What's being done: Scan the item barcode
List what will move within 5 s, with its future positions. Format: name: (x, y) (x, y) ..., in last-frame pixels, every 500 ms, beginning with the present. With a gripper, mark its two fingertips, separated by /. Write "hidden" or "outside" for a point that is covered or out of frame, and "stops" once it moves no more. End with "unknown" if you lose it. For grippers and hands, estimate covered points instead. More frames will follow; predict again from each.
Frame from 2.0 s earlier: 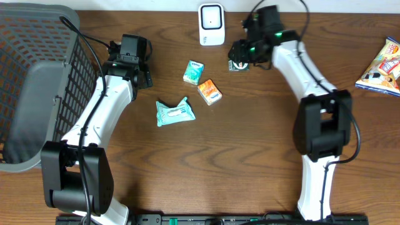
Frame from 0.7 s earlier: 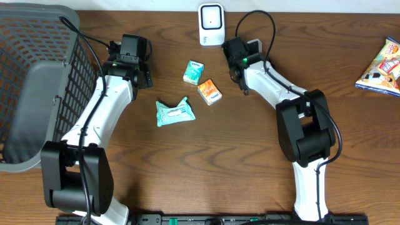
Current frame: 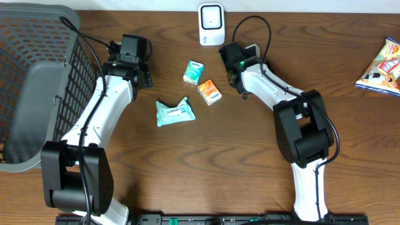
dark green box with round label: hidden hidden (268, 83) (267, 82) (263, 82) stops
robot's right gripper: (258, 78)/(273, 73) (242, 79)/(259, 73) (260, 58)/(285, 59) (264, 79)/(282, 83) (272, 81)/(272, 81) (256, 77)/(256, 77) (250, 77)/(273, 75) (250, 74)/(275, 73) (252, 81)/(277, 85) (247, 61)/(270, 77) (255, 70)/(267, 91)

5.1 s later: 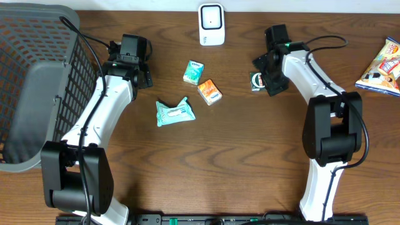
dark green box with round label: (260, 81) (258, 83) hidden hidden hidden hidden hidden hidden (362, 81) stops
robot's right gripper: (260, 69)/(271, 90) (258, 76)/(265, 91) (253, 61)/(262, 71) (229, 0)/(241, 5) outside outside/(229, 1) outside/(281, 2) (348, 45)/(361, 53) (348, 54)/(371, 72) (282, 55)/(304, 69) (220, 65)/(246, 67)

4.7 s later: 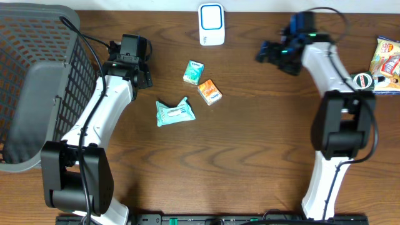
robot's right gripper: (251, 58)/(275, 67) (208, 68)/(234, 67) (191, 71)/(218, 67) (189, 72)/(215, 68) (189, 72)/(215, 68) (189, 72)/(215, 68) (189, 72)/(215, 68) (189, 72)/(215, 68) (189, 72)/(215, 68) (191, 71)/(213, 67) (190, 64)/(208, 61)

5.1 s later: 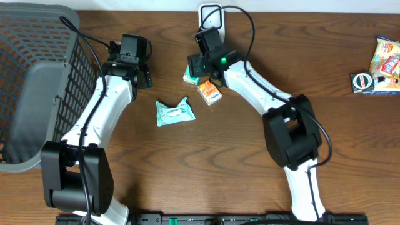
small teal tissue pack: (193, 72) (195, 72) (203, 72) (203, 72) (203, 72) (204, 72) (208, 71) (211, 72) (210, 72) (208, 73) (220, 67)
robot's right gripper: (191, 66)/(207, 64) (193, 69)/(201, 68) (221, 77)/(221, 77) (225, 66)/(225, 66) (211, 55)/(211, 55) (202, 67)/(202, 67) (215, 68)/(217, 68) (212, 66)/(234, 66) (210, 68)/(224, 70) (209, 71)/(209, 71) (226, 64)/(226, 64)

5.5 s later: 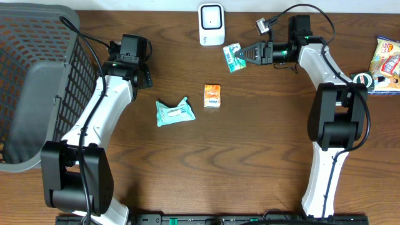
small teal tissue pack: (234, 58) (228, 59) (226, 60) (226, 60) (224, 60) (223, 61) (221, 66) (218, 75) hidden hidden hidden
robot's right gripper: (236, 54)/(236, 54) (230, 55)/(230, 55) (227, 56)/(227, 56) (227, 56)/(227, 56) (225, 57)/(225, 57) (225, 57)/(225, 57) (225, 57)/(225, 57) (220, 71)/(220, 71) (223, 37)/(223, 37) (213, 5)/(213, 5) (215, 6)/(215, 6)

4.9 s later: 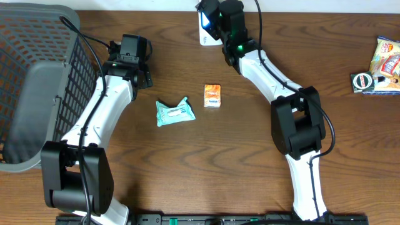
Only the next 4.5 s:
small orange tissue pack: (212, 96) (212, 96) (212, 96) (212, 96) (212, 96) (212, 96) (211, 96) (209, 96) (214, 91) (233, 79)
robot's right gripper: (214, 6)/(214, 6) (242, 11)/(242, 11) (330, 47)/(338, 50) (312, 48)/(335, 60) (284, 50)/(287, 51) (225, 75)/(236, 75) (210, 94)/(219, 92) (211, 96)/(213, 96) (215, 81)/(215, 81) (237, 72)/(237, 72)

